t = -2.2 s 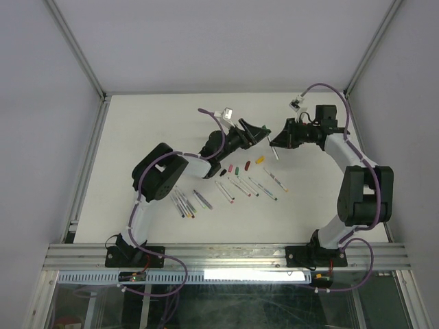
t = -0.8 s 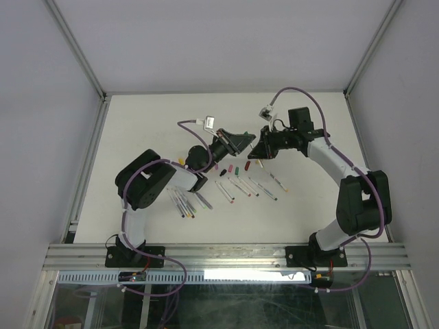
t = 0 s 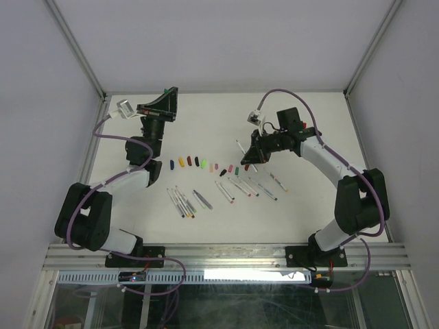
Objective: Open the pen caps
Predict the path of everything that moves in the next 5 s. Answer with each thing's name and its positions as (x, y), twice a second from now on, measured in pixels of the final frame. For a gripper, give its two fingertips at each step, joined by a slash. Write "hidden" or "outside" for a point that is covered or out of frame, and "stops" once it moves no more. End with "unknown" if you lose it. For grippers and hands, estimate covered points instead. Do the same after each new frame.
white pen with green tip: (247, 156) (270, 150) (277, 158) (284, 165) (284, 173) (286, 172) stops
green pen cap: (167, 92) (178, 121) (194, 135) (209, 149) (222, 156) (239, 154) hidden hidden hidden hidden hidden
robot's left gripper: (173, 87)/(174, 87) (186, 119)/(187, 120) (199, 144)/(200, 144) (218, 156)/(218, 156) (228, 159)/(229, 159) (243, 158)/(244, 158) (258, 151)/(260, 151) (269, 145)/(271, 144) (268, 147)/(271, 147) (266, 147)/(271, 146) (262, 142)/(272, 143)
robot's right gripper: (242, 162)/(242, 162) (266, 156)/(266, 155) (281, 164)/(282, 164) (285, 172)/(286, 172) (284, 176)/(287, 174) (283, 173)/(288, 171) (287, 170)/(292, 168) (293, 163)/(299, 162) (297, 162)/(303, 161) (301, 159)/(307, 159) (303, 142)/(321, 141)

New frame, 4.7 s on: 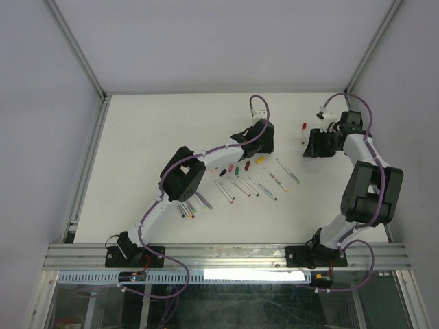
white pen with red tip: (303, 135) (303, 135) (304, 135) (306, 134) (301, 141) (290, 139) (275, 136) (268, 140) (263, 143) (263, 143) (263, 137)
red pen cap: (304, 126) hidden hidden (304, 126) (297, 132) (285, 129) (269, 124) (262, 128) (256, 132) (257, 132) (254, 122)
robot's left gripper: (265, 146)/(273, 146) (253, 130)/(269, 134) (219, 157)/(236, 168) (217, 158)/(232, 169) (223, 163)/(236, 172) (234, 149)/(245, 149) (248, 131)/(258, 127) (253, 128)/(260, 123) (259, 127)/(259, 126) (261, 127)/(262, 126) (257, 122)/(258, 122)
robot's right gripper: (304, 155)/(312, 154) (300, 133)/(317, 131) (298, 137)/(309, 137) (306, 138)/(309, 138) (303, 142)/(303, 142) (291, 148)/(291, 148) (277, 138)/(277, 138) (266, 142)/(266, 142) (264, 145)/(264, 145) (260, 145)/(266, 141) (259, 143)/(259, 143)

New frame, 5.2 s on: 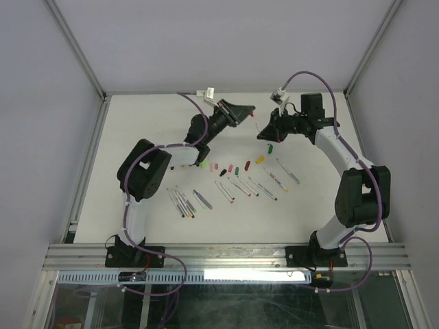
white pen with red tip: (261, 133) (273, 148) (294, 158) (296, 164) (294, 167) stops
red pen cap: (251, 113) (199, 88) (225, 129) (248, 145) (265, 148) (275, 144) (281, 140) hidden (285, 142) stops
robot's left gripper: (250, 105)/(251, 105) (199, 75)/(200, 75) (224, 125)/(224, 124) (255, 145)/(257, 145) (269, 142)/(271, 141) (276, 141)/(278, 141) (283, 137)/(285, 137) (280, 141)/(284, 140) (279, 140)/(284, 139) (264, 123)/(276, 124) (186, 102)/(210, 106)
robot's right gripper: (258, 136)/(258, 136) (266, 148)/(266, 148) (293, 160)/(294, 159) (295, 166)/(298, 165) (293, 166)/(299, 165) (293, 166)/(299, 164) (296, 165)/(303, 163) (296, 164)/(303, 162) (296, 163)/(303, 162) (300, 149)/(309, 145) (308, 116)/(330, 102)

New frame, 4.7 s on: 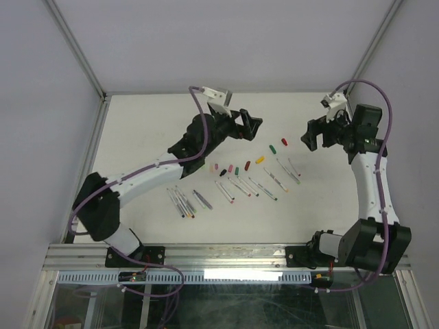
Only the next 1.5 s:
robot's left gripper: (239, 112)/(261, 119) (164, 90)/(189, 92) (141, 77)/(169, 81) (144, 84)/(172, 89)
robot's right gripper: (302, 138)/(321, 128) (315, 92)/(340, 78) (317, 80)/(344, 66) (321, 78)/(349, 69)

